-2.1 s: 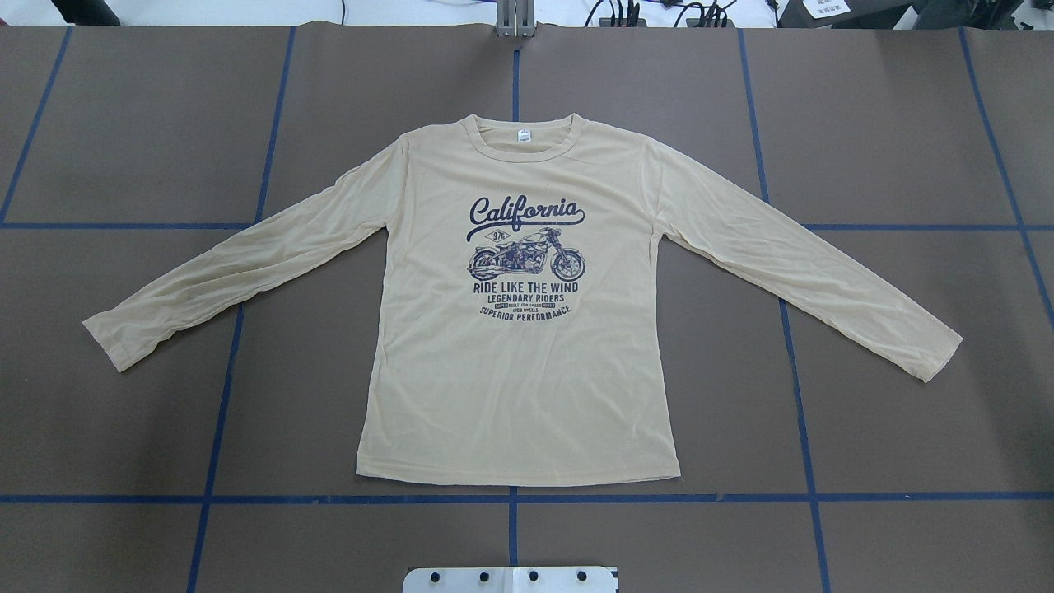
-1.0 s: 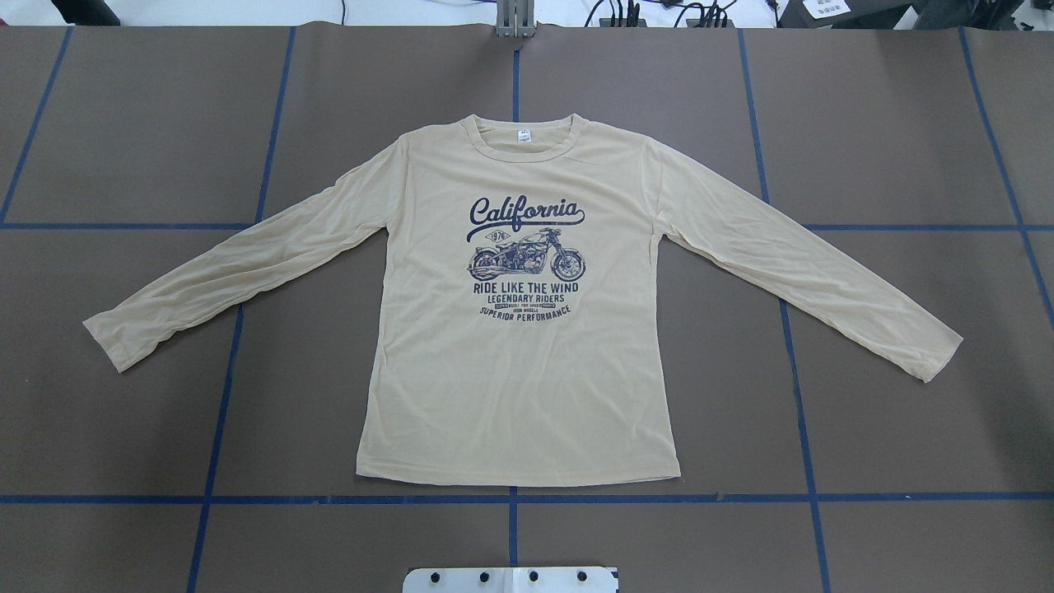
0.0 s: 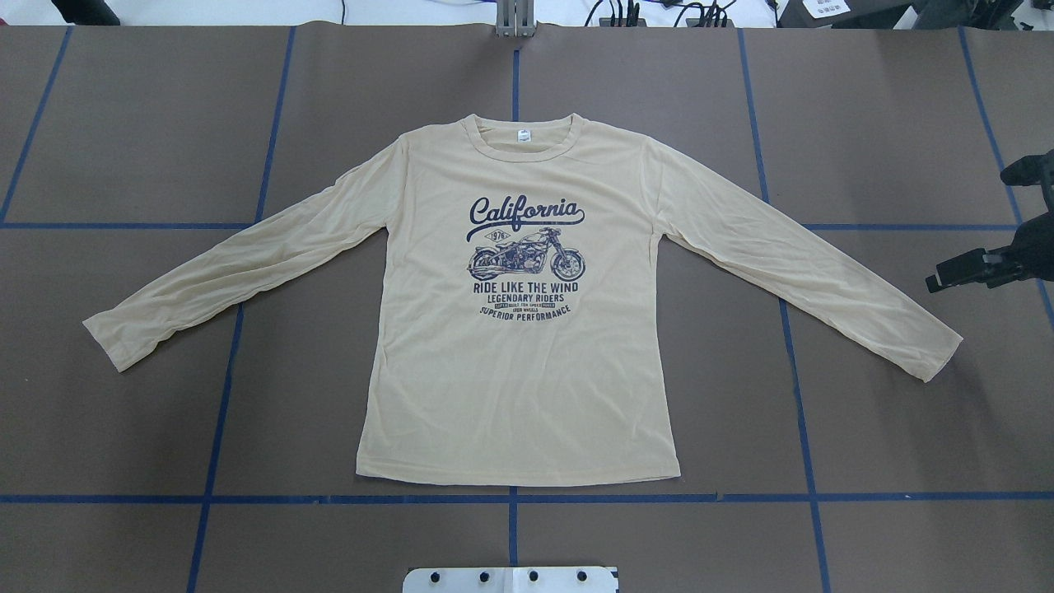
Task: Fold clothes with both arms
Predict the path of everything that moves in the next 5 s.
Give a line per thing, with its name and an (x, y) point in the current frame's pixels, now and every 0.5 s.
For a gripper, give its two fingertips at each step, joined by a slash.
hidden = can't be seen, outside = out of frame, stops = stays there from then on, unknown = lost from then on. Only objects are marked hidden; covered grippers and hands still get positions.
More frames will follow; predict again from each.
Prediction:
cream long-sleeve shirt: (520, 293) (520, 293) (520, 293) (520, 293) (520, 293) (520, 293) (520, 293) (520, 293) (514, 292) (504, 288) (495, 286)
robot's right gripper: (931, 285)/(986, 280) (912, 315)/(967, 307) (926, 335)/(980, 321) (926, 339)/(976, 327) (930, 342)/(962, 334) (933, 346)/(965, 338) (936, 342)/(951, 338) (927, 328)/(928, 327) (872, 259)/(873, 259) (736, 148)/(737, 148) (630, 69)/(632, 70)

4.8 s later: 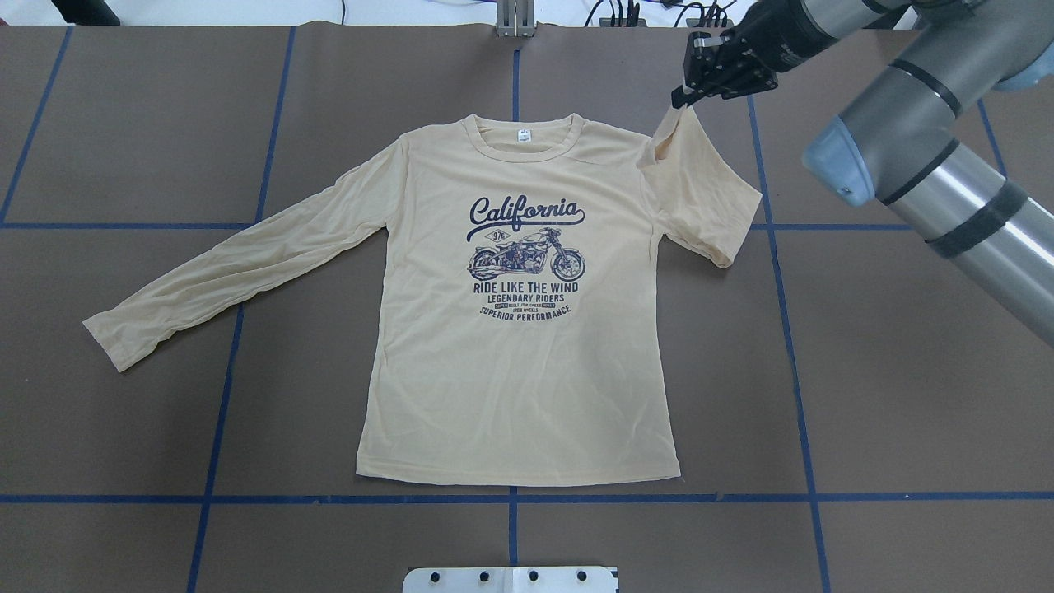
cream long-sleeve shirt: (501, 287) (486, 285) (481, 292) stops
robot's left gripper: outside outside outside outside outside outside outside (10, 241)/(66, 228) (59, 310)/(118, 301) (71, 333)/(125, 327) (71, 338)/(119, 332)
robot's right gripper: (674, 102)/(675, 103) (533, 39)/(534, 40) (434, 96)/(435, 97) (412, 139)/(414, 139) (394, 137)/(411, 138) (383, 127)/(445, 138) (452, 141)/(516, 153) (585, 174)/(651, 176) (695, 183)/(762, 181) (706, 180)/(774, 179) (704, 179)/(772, 178)

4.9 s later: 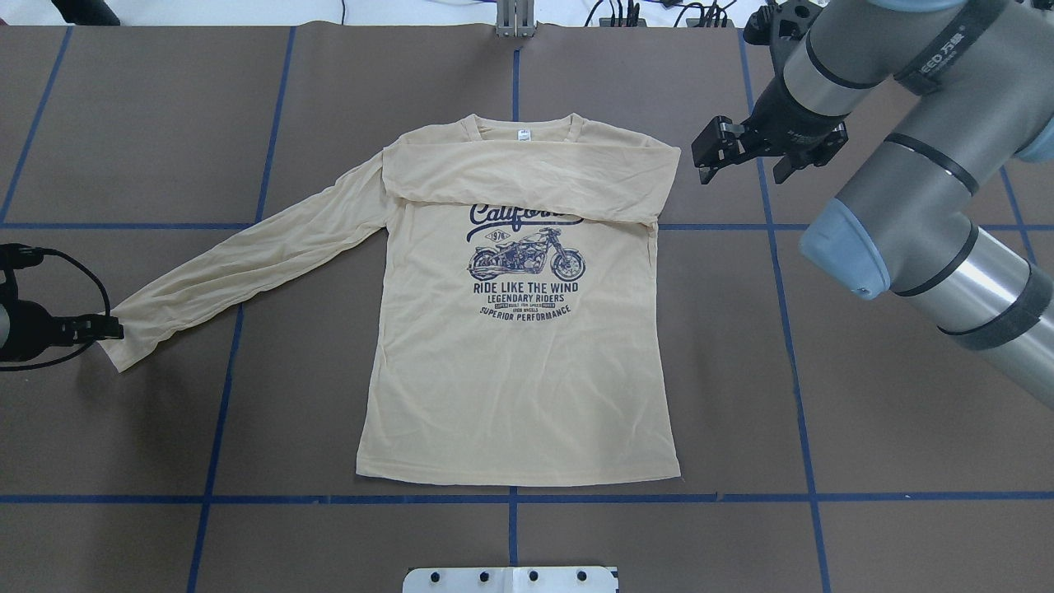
cream long-sleeve shirt: (479, 298) (479, 298) (479, 298) (481, 298) (488, 295) (501, 294) (511, 297) (514, 298) stops
robot's left gripper: (71, 337)/(120, 331) (79, 338)/(116, 333) (104, 333)/(105, 333) (126, 328)/(127, 327) (183, 256)/(184, 255) (297, 164)/(298, 164) (428, 156)/(429, 155) (497, 173)/(498, 172) (530, 169)/(531, 168) (567, 200)/(568, 199) (614, 241)/(616, 240)
robot's right gripper: (704, 179)/(772, 178) (706, 179)/(774, 178) (710, 181)/(778, 180) (735, 194)/(804, 193) (796, 224)/(864, 219) (834, 239)/(902, 230) stops

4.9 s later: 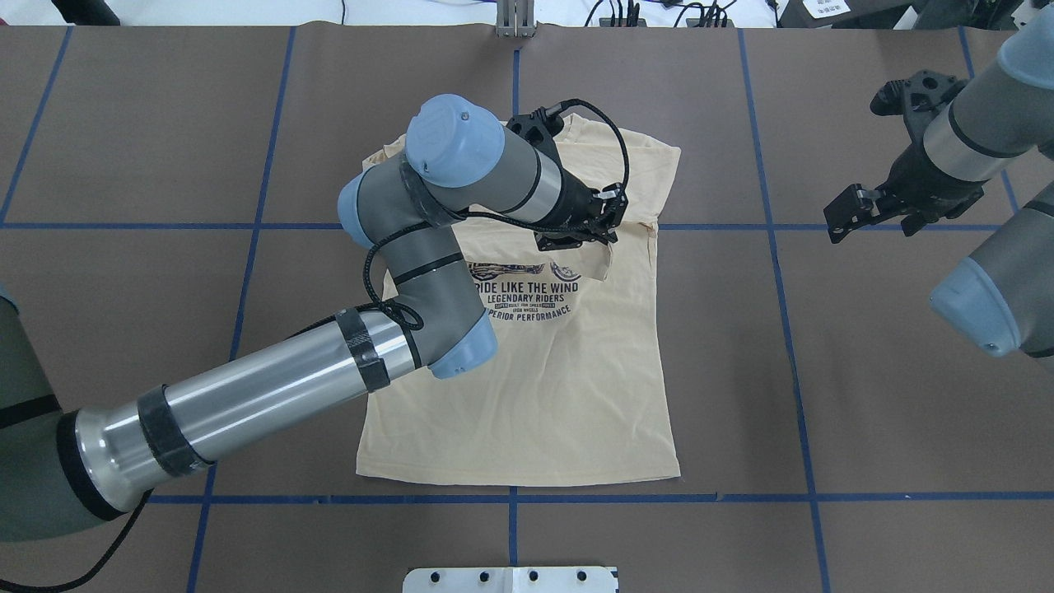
robot's left gripper: (609, 237)/(611, 237) (616, 252)/(643, 239) (564, 256)/(619, 229) (500, 273)/(560, 243) (435, 284)/(501, 255) (426, 286)/(493, 257) (425, 284)/(492, 255) (423, 280)/(490, 251) stops
robot's right gripper: (834, 237)/(901, 230) (831, 236)/(899, 229) (820, 234)/(887, 228) (760, 296)/(829, 295) (675, 399)/(741, 398) (647, 440)/(711, 438) (635, 451)/(693, 448) (640, 460)/(694, 457) (647, 467)/(692, 465) (651, 470)/(688, 468) (664, 473)/(665, 473)

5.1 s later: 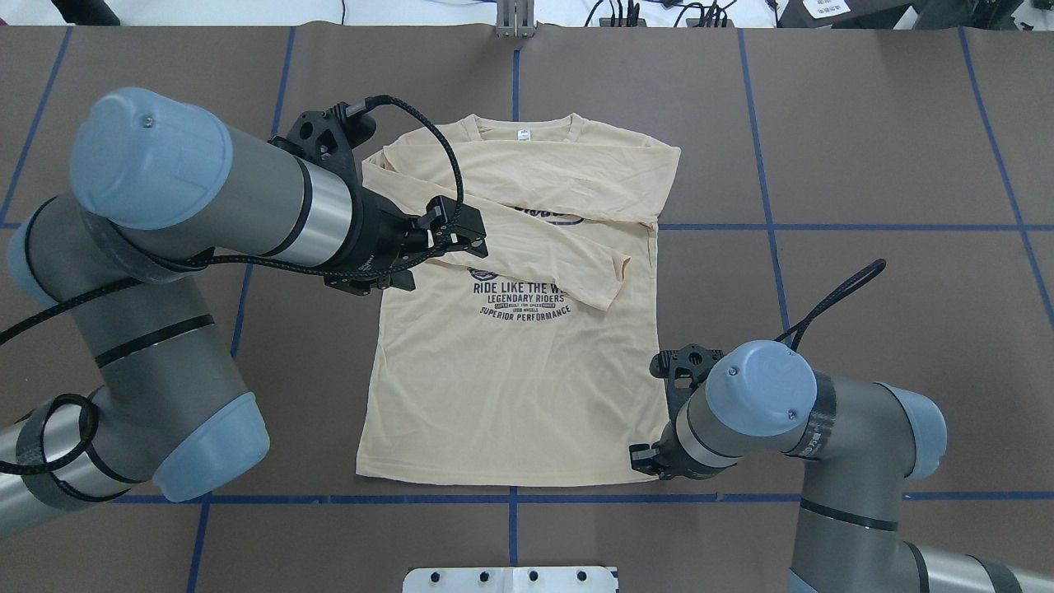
robot's left gripper: (415, 279)/(481, 249) (396, 291)/(460, 262) (360, 388)/(425, 366) (349, 457)/(414, 437) (345, 461)/(404, 444) (343, 462)/(391, 448) (343, 464)/(383, 453) (345, 473)/(383, 462) (358, 473)/(374, 469) (367, 467)/(368, 467) (361, 479)/(363, 479)
robot's right gripper: (663, 472)/(664, 472) (658, 458)/(659, 458) (657, 446)/(658, 446) (658, 433)/(659, 433) (660, 426)/(661, 426) (661, 424)/(661, 424) (661, 424)/(661, 424) (661, 424)/(662, 424) (662, 423)/(663, 423) (668, 420)/(669, 420) (692, 438)/(693, 438)

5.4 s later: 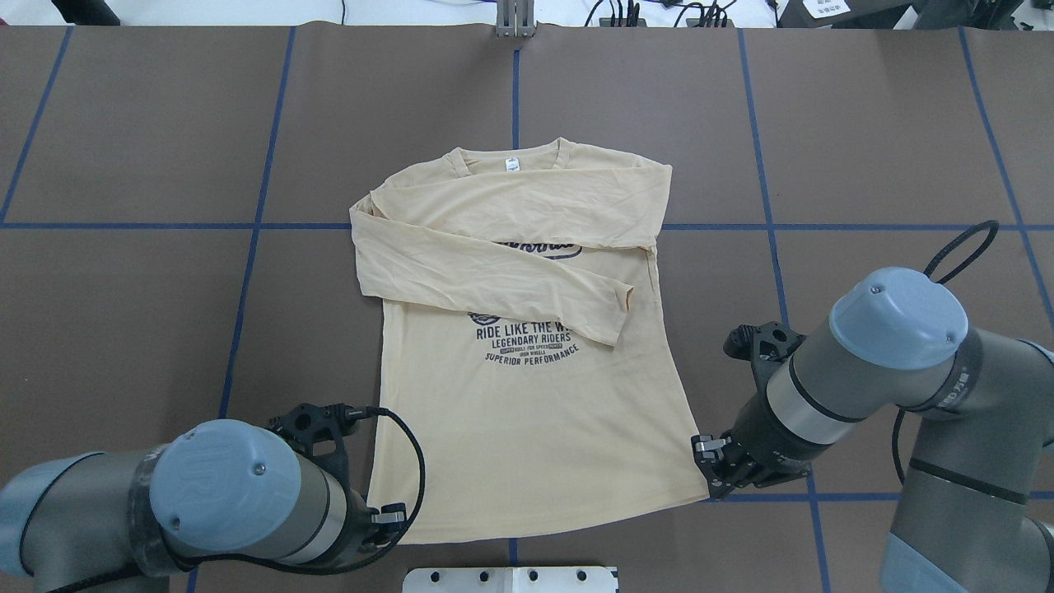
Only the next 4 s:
cream long-sleeve shirt: (520, 341) (520, 323) (520, 306) (519, 281) (516, 264) stops
robot's left gripper: (368, 536)/(370, 535) (364, 581)/(366, 581) (362, 460)/(364, 460) (363, 290)/(364, 289) (356, 201)/(358, 201) (379, 183)/(380, 183) (399, 186)/(400, 186) (389, 190)/(390, 190) (391, 189)/(392, 188)
robot's right gripper: (712, 487)/(713, 487) (729, 526)/(729, 526) (718, 396)/(719, 396) (694, 241)/(694, 241) (675, 179)/(675, 180) (660, 177)/(660, 177) stops

